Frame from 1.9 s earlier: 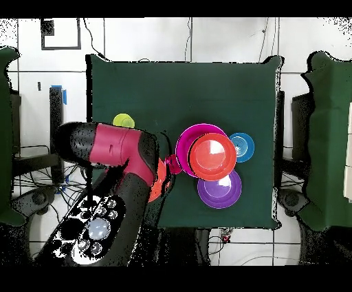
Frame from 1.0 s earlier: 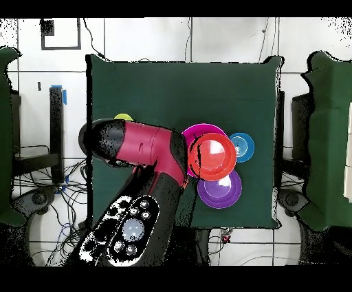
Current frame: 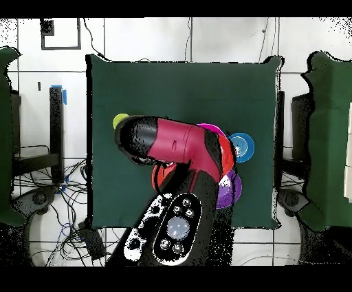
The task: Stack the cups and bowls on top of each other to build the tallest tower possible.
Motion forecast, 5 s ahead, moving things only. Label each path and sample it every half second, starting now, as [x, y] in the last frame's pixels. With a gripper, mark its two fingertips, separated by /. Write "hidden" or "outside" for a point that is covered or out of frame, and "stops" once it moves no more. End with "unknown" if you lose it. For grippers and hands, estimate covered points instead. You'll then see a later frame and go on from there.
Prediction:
red bowl: [178, 177] [189, 179] [203, 182] [215, 184] [222, 181] [223, 176] [222, 175] [223, 174] [222, 169] [223, 165] [221, 163]
gripper: [174, 154]/[174, 154] [185, 156]/[185, 156] [197, 159]/[197, 159] [208, 162]/[208, 162] [217, 162]/[217, 162] [216, 158]/[216, 158] [214, 158]/[214, 158] [214, 157]/[214, 157] [212, 152]/[212, 152] [213, 148]/[213, 148] [209, 146]/[209, 146]

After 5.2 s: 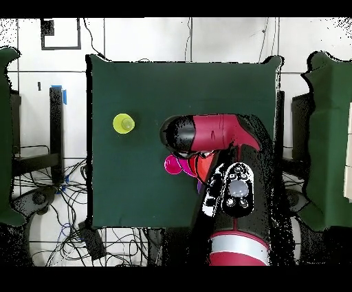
red bowl: [219, 162] [219, 161] [216, 160] [214, 159] [213, 158] [212, 158] [210, 157] [208, 156] [207, 154] stops
gripper: [208, 145]/[208, 145] [207, 146]/[207, 146] [205, 144]/[205, 144] [202, 145]/[202, 145] [200, 146]/[200, 146] [198, 145]/[198, 145] [195, 144]/[195, 144] [193, 143]/[193, 143] [193, 141]/[193, 141] [192, 138]/[192, 138] [187, 134]/[195, 141]

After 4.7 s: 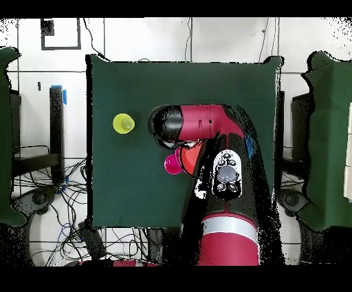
gripper: [191, 137]/[191, 137] [187, 133]/[195, 141] [187, 133]/[195, 141] [188, 132]/[196, 140] [194, 127]/[202, 135] [201, 118]/[209, 127] [208, 106]/[215, 116] [210, 103]/[218, 113] [214, 104]/[221, 113] [222, 104]/[230, 114] [227, 104]/[234, 114]

